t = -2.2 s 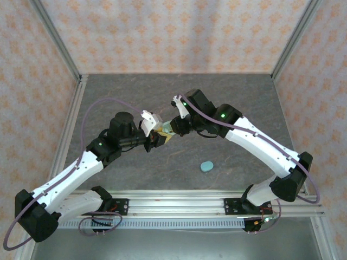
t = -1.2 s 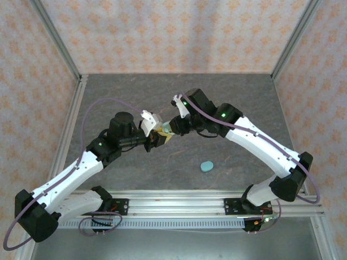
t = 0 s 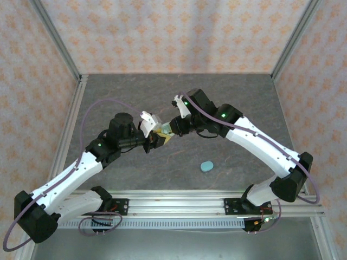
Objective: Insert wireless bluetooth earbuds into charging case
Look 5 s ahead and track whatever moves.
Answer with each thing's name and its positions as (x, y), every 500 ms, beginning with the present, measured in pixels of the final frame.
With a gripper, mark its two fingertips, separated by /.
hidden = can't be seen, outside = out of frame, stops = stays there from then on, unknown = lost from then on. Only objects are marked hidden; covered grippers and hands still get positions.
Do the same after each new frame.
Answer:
mint green charging case: (168, 128) (168, 129) (168, 128) (169, 127) (172, 125) (173, 122) (173, 121) (173, 120) (173, 119) (169, 120) (163, 121)
mint green earbud: (170, 132) (170, 132) (171, 131) (173, 130) (175, 127) (177, 124) (177, 123) hidden hidden hidden hidden
robot's left gripper: (167, 131)/(169, 135) (166, 131)/(169, 136) (167, 130)/(169, 135) (167, 129)/(170, 133) (170, 125)/(173, 130) (172, 124)/(174, 128) (172, 122)/(175, 127) (174, 119)/(177, 123) (172, 116)/(177, 124) (157, 113)/(168, 126) (137, 116)/(152, 126)
robot's right gripper: (170, 128)/(173, 126) (169, 129)/(173, 127) (170, 128)/(174, 126) (182, 123)/(186, 121) (177, 116)/(187, 116) (174, 114)/(183, 117) (170, 115)/(178, 120) (170, 116)/(174, 120) (171, 115)/(173, 118) (171, 113)/(173, 116) (161, 118)/(164, 120)

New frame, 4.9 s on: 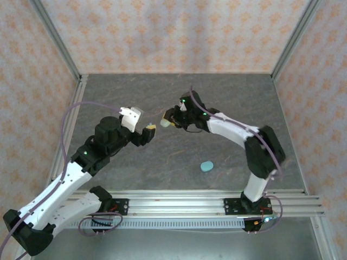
mint green charging case: (165, 122) (155, 116) (153, 109) stops
blue charging case: (207, 166) (207, 166) (207, 166) (207, 166) (207, 166) (207, 166) (205, 164) (201, 160) (198, 156) (192, 151) (183, 144)
robot's left gripper: (139, 115)/(154, 126) (134, 121)/(150, 130) (134, 119)/(150, 127) (134, 119)/(150, 127) (154, 129)/(167, 139) (186, 151)/(192, 166) (203, 160)/(207, 176) (206, 163)/(209, 176) (202, 162)/(205, 169) (180, 137)/(184, 142) (172, 135)/(176, 142)
robot's right gripper: (164, 119)/(167, 121) (153, 112)/(157, 114) (150, 105)/(156, 108) (158, 104)/(167, 106) (186, 132)/(198, 132) (212, 143)/(225, 146) (220, 147)/(233, 151) (220, 148)/(232, 152) (219, 147)/(230, 152) (209, 139)/(219, 144) (180, 133)/(188, 134)

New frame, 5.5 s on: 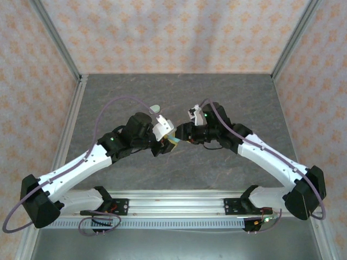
blue charging case: (174, 136) (174, 125) (175, 113) (176, 105) (175, 104) (174, 107) (173, 109) (169, 114) (163, 125) (161, 128) (159, 128)
robot's left gripper: (172, 137)/(176, 143) (161, 126)/(171, 141) (159, 112)/(170, 124) (172, 104)/(178, 113) (175, 105)/(178, 109) (176, 105)/(180, 113) (177, 108)/(179, 114) (172, 112)/(175, 118) (165, 126)/(168, 133) (163, 128)/(166, 135) (162, 128)/(165, 135)
robot's right gripper: (173, 136)/(178, 136) (175, 129)/(175, 130) (178, 107)/(178, 109) (179, 105)/(179, 107) (179, 104)/(179, 106) (177, 107)/(177, 109) (176, 109)/(176, 111) (180, 110)/(182, 113) (176, 131)/(182, 125) (168, 138)/(174, 130) (167, 134)/(173, 127)

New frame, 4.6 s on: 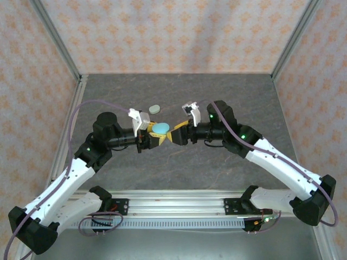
blue charging case: (160, 128) (159, 128) (159, 128) (160, 129) (160, 134) (162, 137) stops
robot's left gripper: (163, 128)/(166, 135) (162, 128)/(165, 135) (162, 128)/(165, 135) (162, 129)/(165, 135) (163, 133)/(165, 140) (165, 136)/(166, 144) (166, 140)/(166, 148) stops
robot's right gripper: (168, 137)/(174, 129) (167, 135)/(174, 127) (167, 134)/(174, 127) (168, 133)/(174, 127) (168, 125)/(175, 120) (170, 140)/(174, 128) (166, 149)/(169, 135) (166, 146)/(168, 140) (166, 142)/(168, 136) (167, 130)/(172, 123) (171, 130)/(176, 121)

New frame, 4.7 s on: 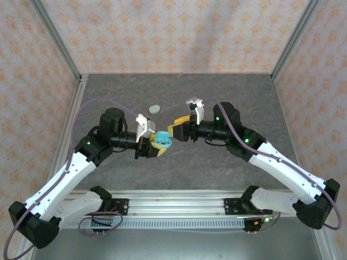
robot's left gripper: (166, 141)/(166, 149) (166, 140)/(166, 148) (165, 140)/(166, 148) (165, 140)/(166, 147) (165, 140)/(166, 148) (165, 141)/(165, 148) (163, 134)/(166, 149) (161, 130)/(165, 149) (165, 131)/(168, 149) (167, 138)/(168, 146) (166, 139)/(168, 146)
robot's right gripper: (169, 130)/(174, 122) (171, 132)/(177, 122) (167, 148)/(172, 135) (167, 141)/(174, 128) (166, 136)/(169, 129) (166, 133)/(167, 131) (169, 132)/(169, 131) stops

